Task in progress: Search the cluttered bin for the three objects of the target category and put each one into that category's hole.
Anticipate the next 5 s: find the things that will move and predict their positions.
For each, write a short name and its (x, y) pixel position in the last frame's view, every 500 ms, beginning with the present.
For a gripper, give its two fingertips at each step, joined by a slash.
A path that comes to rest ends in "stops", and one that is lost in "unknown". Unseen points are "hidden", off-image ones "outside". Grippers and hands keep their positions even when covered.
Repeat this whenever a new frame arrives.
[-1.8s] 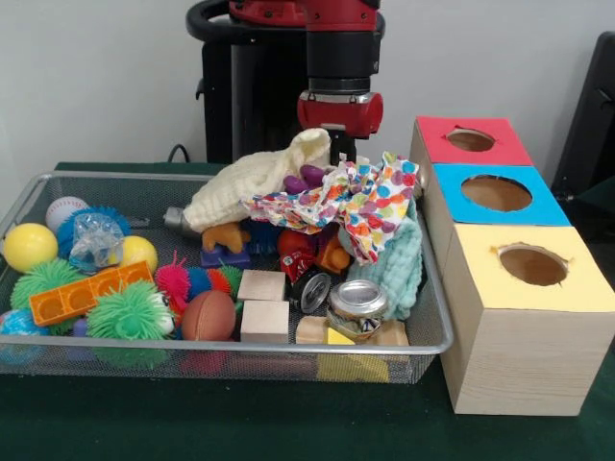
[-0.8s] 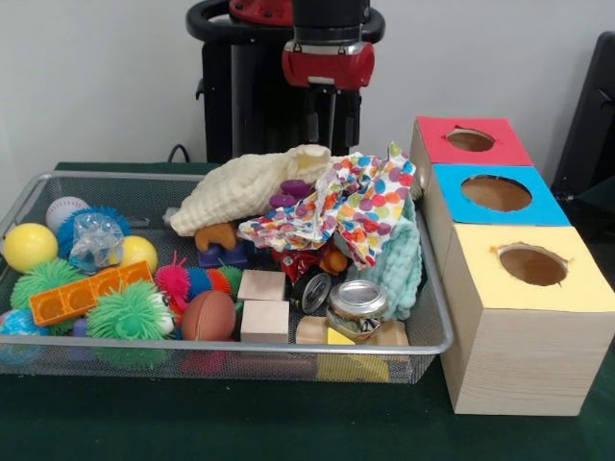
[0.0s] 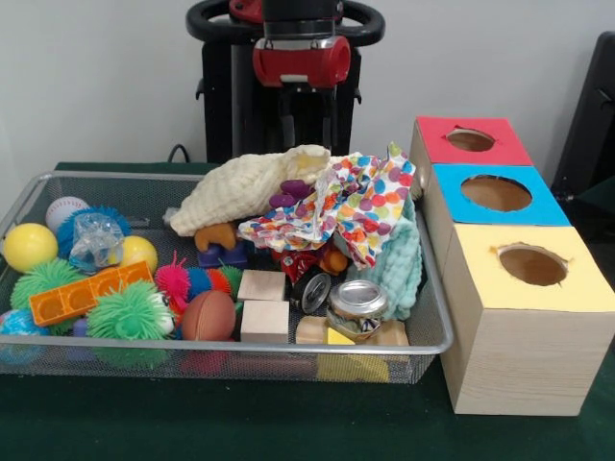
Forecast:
small brown teddy bear: (217, 231) (217, 231) (217, 231) (217, 231) (208, 232) (200, 232) (198, 232) (183, 224) (165, 216) (161, 215) (152, 203)
cream cloth: (250, 188) (250, 188) (250, 188) (249, 189) (242, 189) (236, 187) (235, 187) (228, 185) (216, 184) (213, 184) (211, 183)
crumpled polka-dot paper: (307, 209) (307, 209) (307, 209) (310, 208) (310, 205) (311, 205) (310, 206) (303, 212) (298, 214) stops
purple rubber toy: (294, 199) (294, 199) (294, 199) (293, 199) (287, 201) (283, 203) (283, 203) (282, 203) (278, 206) stops
dark blue plastic block: (223, 255) (223, 255) (223, 255) (223, 255) (218, 254) (213, 253) (212, 252) (197, 246) (183, 239) (181, 238) (182, 245)
robot gripper: (289, 147)/(331, 150) (263, 176)/(304, 179) (251, 208)/(291, 212) (243, 235)/(282, 238) (230, 248)/(269, 251) (220, 254)/(258, 258) (219, 254)/(258, 258) (203, 244)/(241, 250) (186, 235)/(224, 242) (183, 234)/(221, 242) (173, 218)/(210, 230)

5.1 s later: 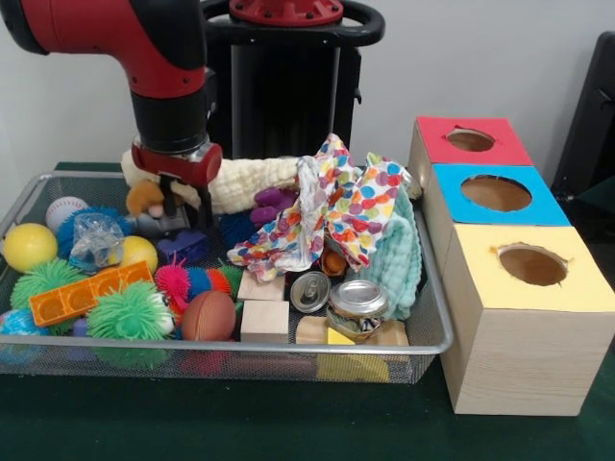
small brown teddy bear: (150, 200) (136, 183) (129, 193) (129, 214) (129, 219) (129, 219) (129, 219) (127, 219) (125, 220) (127, 220) (133, 221)
cream cloth: (210, 182) (211, 182) (208, 184) (203, 196) (200, 202) (200, 202) (200, 203) (202, 203) (199, 205) (194, 204) (212, 185)
crumpled polka-dot paper: (295, 213) (294, 212) (294, 212) (294, 212) (294, 212) (294, 212) (294, 212) (294, 212) (293, 212) (283, 221) (250, 231)
purple rubber toy: (275, 207) (274, 208) (274, 208) (274, 208) (274, 208) (274, 208) (274, 208) (274, 208) (272, 209) (253, 229) (231, 248)
robot gripper: (170, 214)/(208, 227) (156, 198)/(193, 212) (150, 204)/(186, 220) (158, 228)/(196, 229) (184, 214)/(226, 212) (190, 210)/(234, 208) (203, 203)/(245, 206) (200, 202)/(234, 206) (201, 203)/(220, 208) (192, 179)/(207, 185) (215, 134)/(231, 140)

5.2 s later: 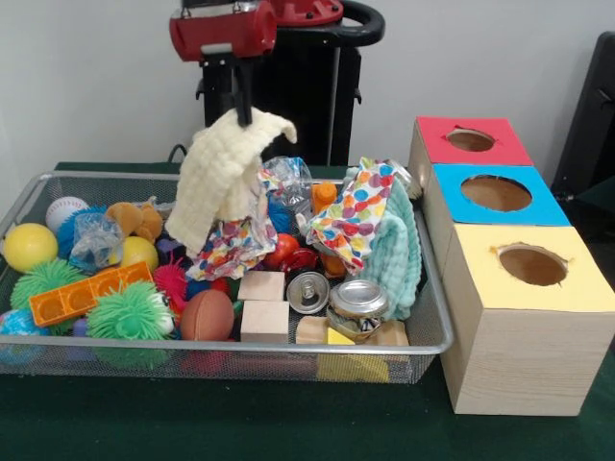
cream cloth: (223, 176) (294, 179) (350, 211) stops
crumpled polka-dot paper: (235, 233) (228, 228) (223, 220) stops
purple rubber toy: (226, 252) (232, 253) (238, 253) stops
robot gripper: (229, 119)/(245, 125) (298, 113)/(323, 114) (335, 121)/(383, 114) (314, 122)/(361, 115) (262, 122)/(307, 119) (221, 145)/(262, 145) (194, 166)/(235, 168) (153, 170)/(190, 173) (135, 188)/(170, 195) (134, 221)/(170, 229) (126, 227)/(158, 236)

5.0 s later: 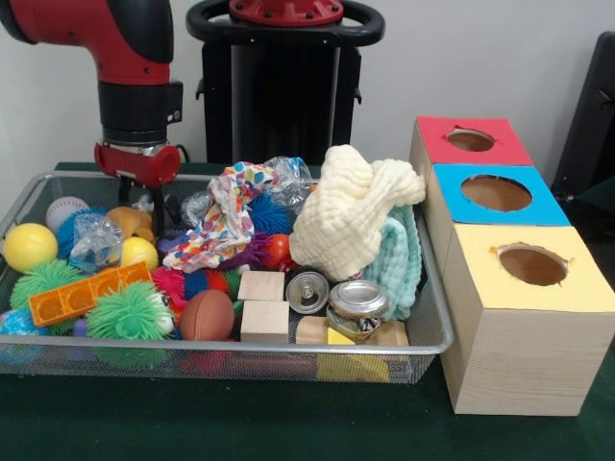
small brown teddy bear: (131, 227) (135, 226) (136, 223) (113, 198) (126, 153) (216, 127) (333, 96) (424, 85) (462, 102) (472, 120) (458, 142)
robot gripper: (125, 228)/(159, 236) (135, 226)/(155, 232) (137, 222)/(152, 228) (115, 197)/(130, 204) (126, 151)/(142, 158) (210, 120)/(233, 123) (324, 89)/(350, 90) (414, 80)/(440, 80) (451, 98)/(477, 99) (463, 116)/(488, 119) (448, 128)/(487, 132)

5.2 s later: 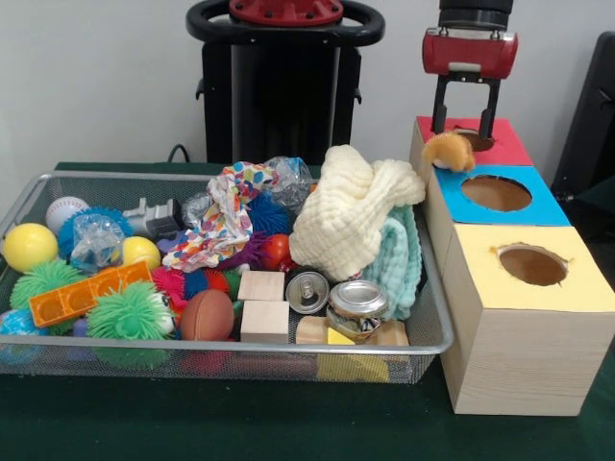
small brown teddy bear: (449, 153) (431, 170) (417, 182) (413, 186) (404, 193) (403, 198) (408, 200) (409, 201) (411, 198) (414, 194) (423, 179)
cream cloth: (350, 210) (348, 211) (346, 212) stops
robot gripper: (437, 133)/(484, 137) (433, 129)/(480, 136) (428, 130)/(475, 136) (410, 141)/(455, 149) (377, 161)/(419, 172) (375, 170)/(417, 179) (383, 174)/(426, 182) (390, 177)/(425, 182) (402, 174)/(422, 177) (410, 170)/(425, 173) (419, 153)/(434, 155)

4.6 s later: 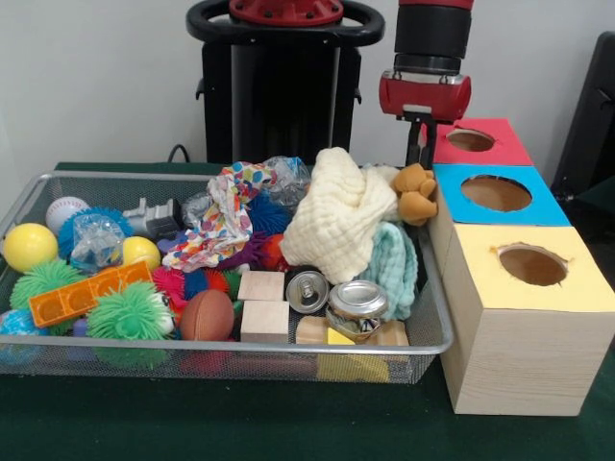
small brown teddy bear: (414, 194) (425, 175) (441, 139) (449, 129) (452, 119) (439, 110) (439, 108) (441, 108) (444, 108) (455, 104) (466, 102)
robot gripper: (410, 170)/(426, 172) (421, 149)/(436, 151) (435, 111)/(451, 113) (444, 101)/(459, 103) (447, 92)/(462, 94) (434, 87)/(447, 90) (436, 86)/(449, 88) (440, 86)/(453, 89) (444, 86)/(457, 88) (457, 81)/(469, 84) (468, 79)/(480, 81)

